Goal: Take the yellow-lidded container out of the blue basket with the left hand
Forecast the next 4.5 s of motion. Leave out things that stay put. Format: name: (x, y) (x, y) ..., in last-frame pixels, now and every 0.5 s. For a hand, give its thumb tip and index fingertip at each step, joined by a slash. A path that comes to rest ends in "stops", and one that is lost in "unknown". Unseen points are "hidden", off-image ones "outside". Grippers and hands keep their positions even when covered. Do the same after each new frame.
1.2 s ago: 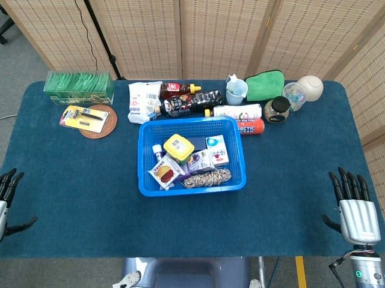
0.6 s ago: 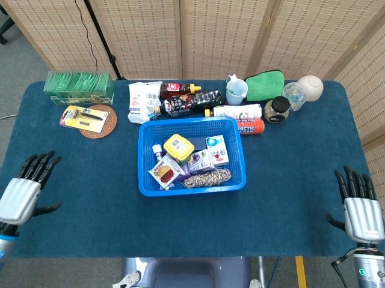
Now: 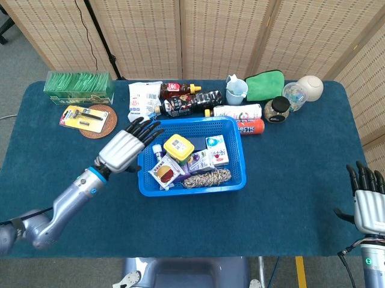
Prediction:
yellow-lidded green container: (179, 149) (179, 149) (179, 150) (180, 149) (168, 140) (109, 122) (103, 139) (108, 145) (112, 147) (112, 147)
left robot hand: (141, 167)/(164, 130) (165, 162)/(189, 129) (176, 162)/(196, 135) (183, 161)/(197, 139) (170, 152)/(185, 126) (113, 137)/(121, 109) (107, 152)/(114, 127) (110, 158)/(121, 128) (112, 160)/(127, 125) (70, 172)/(69, 126)
right robot hand: (334, 209)/(348, 165) (339, 207)/(353, 163) (340, 206)/(355, 162) (341, 205)/(356, 162) (338, 207)/(353, 163) (334, 210)/(347, 165) (334, 210)/(348, 165) (336, 209)/(350, 164) (337, 209)/(352, 164) (334, 211)/(347, 166)

